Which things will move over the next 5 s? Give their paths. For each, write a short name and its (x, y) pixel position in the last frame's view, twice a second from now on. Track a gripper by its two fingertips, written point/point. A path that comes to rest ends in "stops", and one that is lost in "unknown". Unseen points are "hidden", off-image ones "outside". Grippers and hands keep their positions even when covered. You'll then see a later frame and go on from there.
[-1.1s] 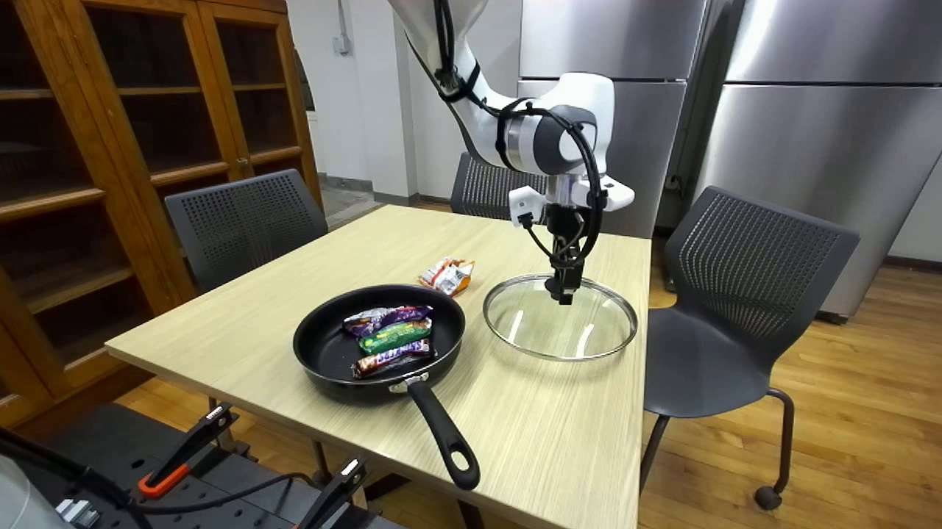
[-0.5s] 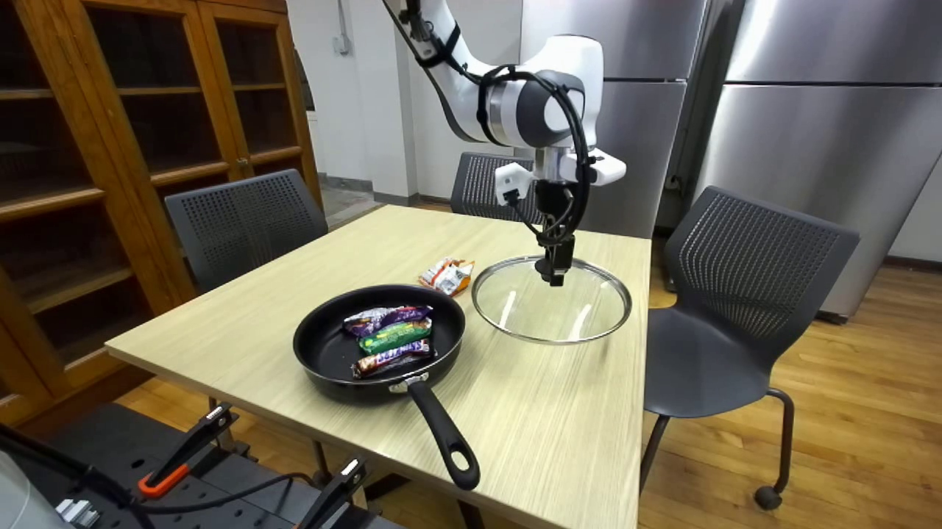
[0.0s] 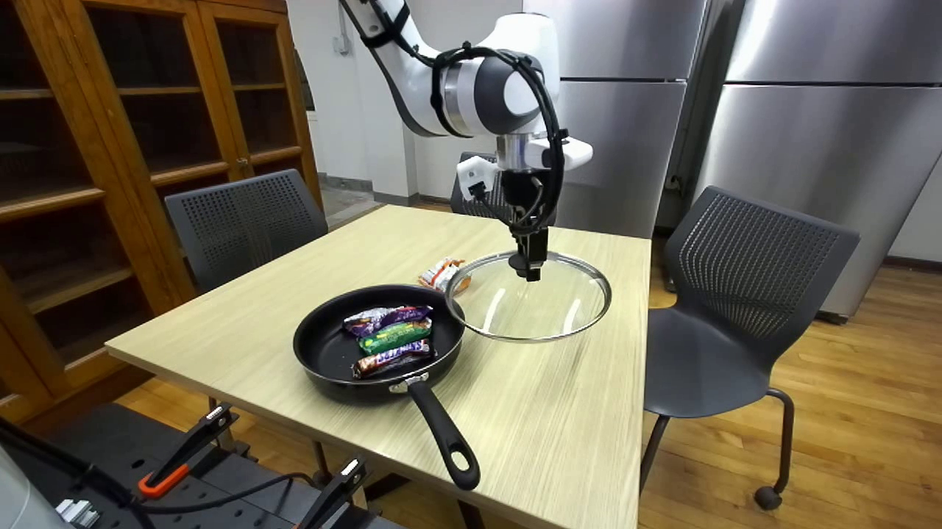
glass lid with black knob: (528, 295) (489, 300) (447, 305) (405, 309) (383, 313) (376, 320) (374, 330) (376, 326) (380, 328) stops
gripper: (535, 281)/(525, 266) (497, 284)/(486, 270) (455, 286)/(444, 272) (411, 292)/(400, 278) (389, 294)/(378, 281) (384, 301)/(373, 288) (384, 309)/(373, 296) (386, 308)/(375, 294) (390, 310)/(379, 296) (395, 310)/(385, 296) (398, 307)/(385, 289)

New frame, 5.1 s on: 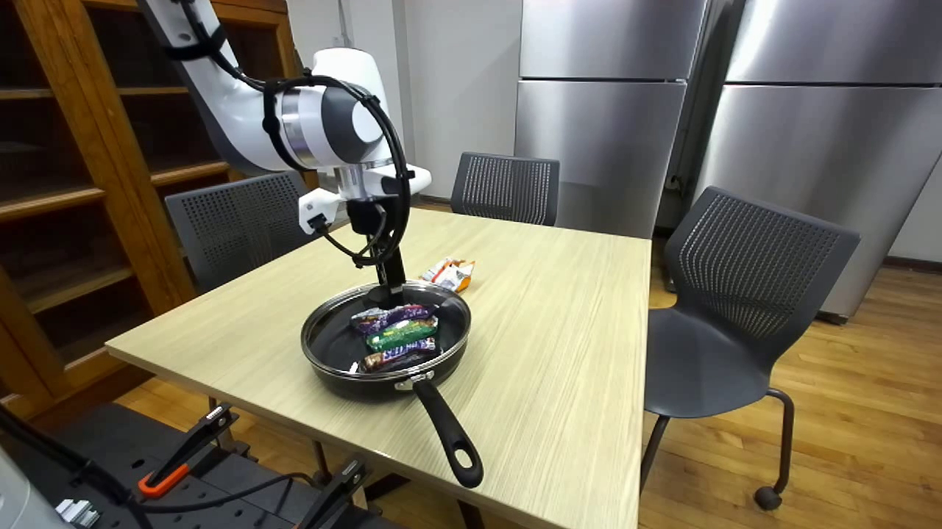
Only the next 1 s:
gripper: (399, 303)/(384, 284) (402, 279)/(386, 259) (413, 254)/(394, 234)

